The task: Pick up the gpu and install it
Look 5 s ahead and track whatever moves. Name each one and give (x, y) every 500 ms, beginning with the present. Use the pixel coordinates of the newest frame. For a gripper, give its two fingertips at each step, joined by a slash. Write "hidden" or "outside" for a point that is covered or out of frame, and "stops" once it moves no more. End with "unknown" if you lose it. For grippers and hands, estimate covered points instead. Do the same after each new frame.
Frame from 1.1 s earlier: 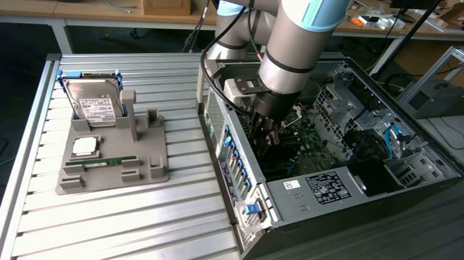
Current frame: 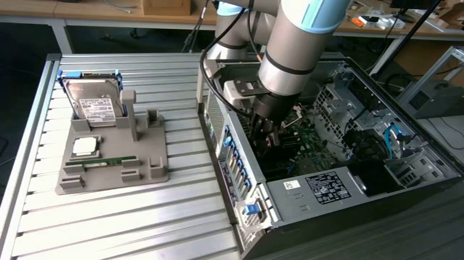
gripper: (251, 149)/(251, 149) (252, 149)/(252, 149) (253, 148)/(253, 148) (255, 145)/(255, 145) (261, 144)/(261, 144) (272, 141)/(272, 141) (280, 140)/(280, 140) (285, 139)/(285, 139) (290, 137)/(290, 138) (294, 136)/(294, 136) (297, 135)/(297, 135)

